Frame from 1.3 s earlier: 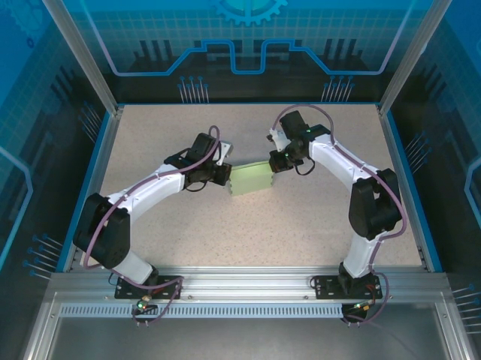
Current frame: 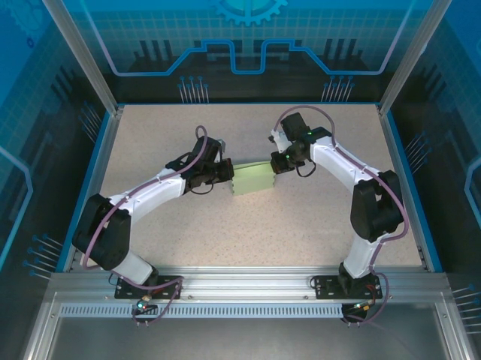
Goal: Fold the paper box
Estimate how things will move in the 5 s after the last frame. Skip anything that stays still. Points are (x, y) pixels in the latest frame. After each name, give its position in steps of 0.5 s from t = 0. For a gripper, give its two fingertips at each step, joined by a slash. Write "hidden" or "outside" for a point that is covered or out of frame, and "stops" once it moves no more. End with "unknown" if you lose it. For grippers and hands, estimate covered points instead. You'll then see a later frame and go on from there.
light green paper box: (253, 178) (254, 179) (253, 180) (253, 180) (252, 180) (252, 181) (252, 182) (257, 183) (260, 184) stops
robot's left gripper: (231, 172)/(231, 172) (232, 176)/(233, 176) (230, 178)/(238, 179) (225, 178)/(240, 181) (217, 164)/(233, 163) (219, 174)/(233, 171) (221, 178)/(234, 175) (223, 177)/(238, 176) (226, 176)/(242, 178) stops
robot's right gripper: (274, 169)/(275, 169) (275, 171)/(276, 171) (275, 172)/(275, 172) (275, 172)/(275, 172) (275, 172)/(275, 172) (275, 172)/(275, 172) (275, 172)/(275, 172) (275, 174)/(279, 173) (276, 172)/(285, 169) (276, 165)/(286, 164) (276, 173)/(283, 172)

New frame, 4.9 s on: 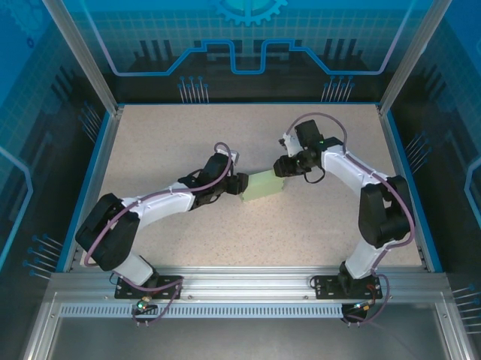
light green paper box: (262, 185) (261, 185) (260, 184) (258, 176) (255, 167) (253, 169) (253, 175) stops
robot's left gripper: (228, 176)/(244, 179) (229, 179)/(246, 181) (238, 187)/(250, 187) (234, 178)/(246, 177) (233, 165)/(245, 164) (233, 178)/(246, 178) (227, 187)/(244, 187) (188, 163)/(215, 163) (163, 164)/(189, 164) (158, 168)/(183, 169) (159, 166)/(184, 167)
robot's right gripper: (276, 173)/(284, 172) (276, 172)/(283, 171) (275, 172)/(282, 171) (273, 170)/(279, 170) (270, 156)/(276, 156) (271, 169)/(277, 168) (275, 184)/(285, 183) (306, 156)/(328, 153) (322, 174)/(348, 174) (314, 168)/(340, 167) (311, 168)/(337, 165)

